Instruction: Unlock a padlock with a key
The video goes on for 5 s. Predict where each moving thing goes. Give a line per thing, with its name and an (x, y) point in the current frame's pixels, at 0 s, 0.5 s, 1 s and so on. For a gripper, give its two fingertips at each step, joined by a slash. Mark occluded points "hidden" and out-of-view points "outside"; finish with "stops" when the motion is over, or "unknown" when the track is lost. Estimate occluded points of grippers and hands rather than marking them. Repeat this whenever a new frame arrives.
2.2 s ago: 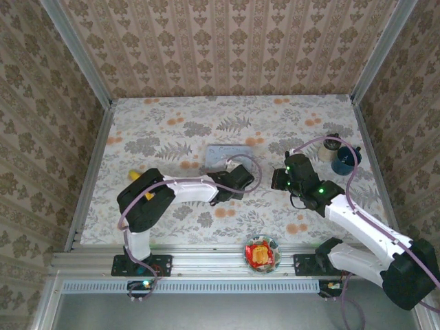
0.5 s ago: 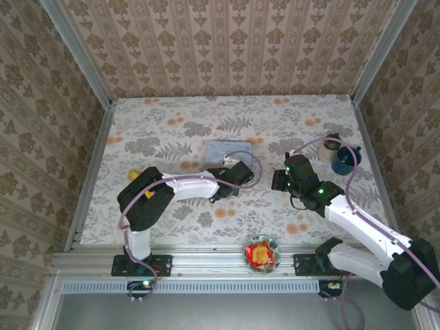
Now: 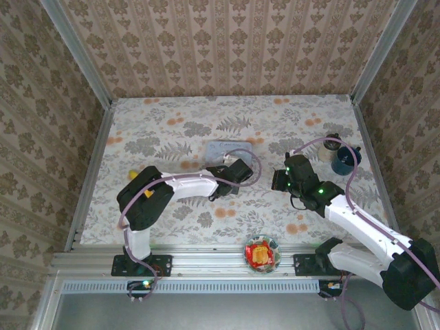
robot's left gripper: (222, 177)/(235, 180) (224, 177)/(234, 179) (227, 177)/(233, 178) (232, 178)/(237, 178) (238, 178)/(243, 176) (243, 177)/(247, 174) stops
robot's right gripper: (277, 174)/(277, 174) (277, 174)/(277, 174) (278, 179)/(279, 179) (273, 196)/(273, 196) (262, 197)/(262, 197) (256, 197)/(256, 197) (251, 192)/(251, 192) (252, 187)/(252, 187) stops

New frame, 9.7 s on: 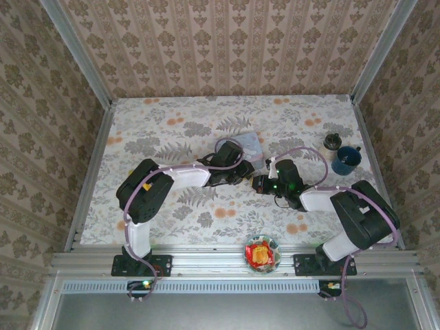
light blue tin box: (240, 153) (243, 153) (243, 154) (243, 154) (241, 154) (239, 153) (234, 151) (231, 149) stops
robot's left gripper: (251, 175)/(255, 171) (253, 176)/(256, 172) (252, 177)/(255, 174) (252, 177)/(255, 174) (251, 177)/(255, 174) (250, 176)/(253, 172) (245, 173)/(249, 170) (247, 179)/(258, 168) (240, 183)/(251, 173) (234, 184)/(247, 173) (223, 177)/(240, 166)
robot's right gripper: (253, 179)/(253, 179) (255, 178)/(261, 179) (264, 182)/(271, 183) (259, 185)/(262, 185) (253, 180)/(255, 180) (252, 179)/(252, 179) (247, 176)/(247, 177) (246, 173)/(246, 173) (245, 173)/(245, 175) (245, 172)/(247, 177) (248, 159)/(255, 165)

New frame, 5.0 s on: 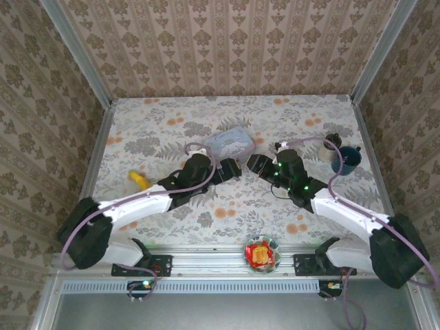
robot's left gripper: (218, 173)/(235, 164) (169, 167)/(191, 157) (149, 173)/(170, 160) (163, 160)/(184, 150) (180, 157)/(200, 149) (200, 154)/(221, 151) (198, 158)/(220, 154) stops
robot's right gripper: (250, 158)/(258, 163) (246, 173)/(261, 174) (237, 175)/(254, 175) (232, 175)/(257, 174) (231, 174)/(255, 172) (234, 173)/(254, 171) (231, 170)/(249, 169) (233, 171)/(247, 169) (237, 169)/(243, 169) (238, 168)/(244, 168) (240, 165)/(246, 166)

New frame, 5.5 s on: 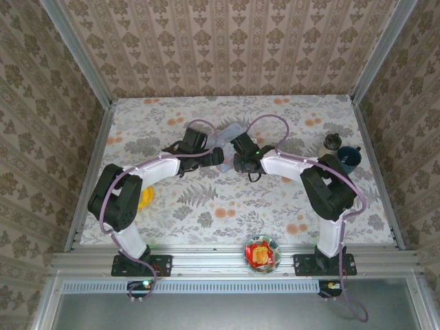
light blue tin box: (230, 147) (230, 145) (231, 146) (234, 148) (237, 151) (240, 153) (242, 151) (244, 148) (246, 145) (264, 139) (258, 149)
robot's left gripper: (198, 158)/(220, 154) (199, 158)/(220, 154) (197, 158)/(219, 154) (207, 137)/(231, 138) (211, 150)/(235, 155) (213, 151)/(236, 155) (213, 151)/(236, 155) (213, 151)/(236, 154) (213, 150)/(236, 154) (207, 161)/(230, 166) (215, 135)/(240, 138)
robot's right gripper: (241, 162)/(247, 162) (240, 156)/(246, 157) (239, 159)/(245, 160) (240, 168)/(245, 170) (246, 169)/(252, 171) (250, 166)/(255, 168) (254, 161)/(259, 164) (257, 157)/(262, 160) (260, 155)/(265, 158) (270, 151)/(274, 154) (255, 161)/(259, 164)

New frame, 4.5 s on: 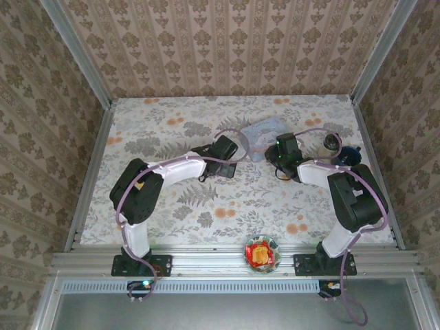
light blue tin box: (265, 139) (257, 149) (250, 159) (250, 158) (248, 157) (247, 157) (247, 157) (247, 156) (247, 155) (240, 155) (228, 155)
robot's left gripper: (207, 161)/(230, 166) (215, 134)/(240, 138) (225, 147)/(248, 154) (226, 149)/(249, 156) (226, 149)/(249, 155) (226, 150)/(249, 155) (226, 150)/(249, 155) (225, 150)/(248, 155) (225, 151)/(248, 155) (224, 152)/(245, 156) (200, 149)/(219, 153)
robot's right gripper: (270, 151)/(274, 154) (254, 161)/(258, 164) (253, 177)/(257, 180) (260, 171)/(264, 174) (263, 170)/(268, 172) (267, 172)/(272, 173) (273, 170)/(274, 170) (273, 169)/(274, 169) (272, 158)/(273, 159) (272, 154)/(273, 155) (275, 174)/(276, 174)

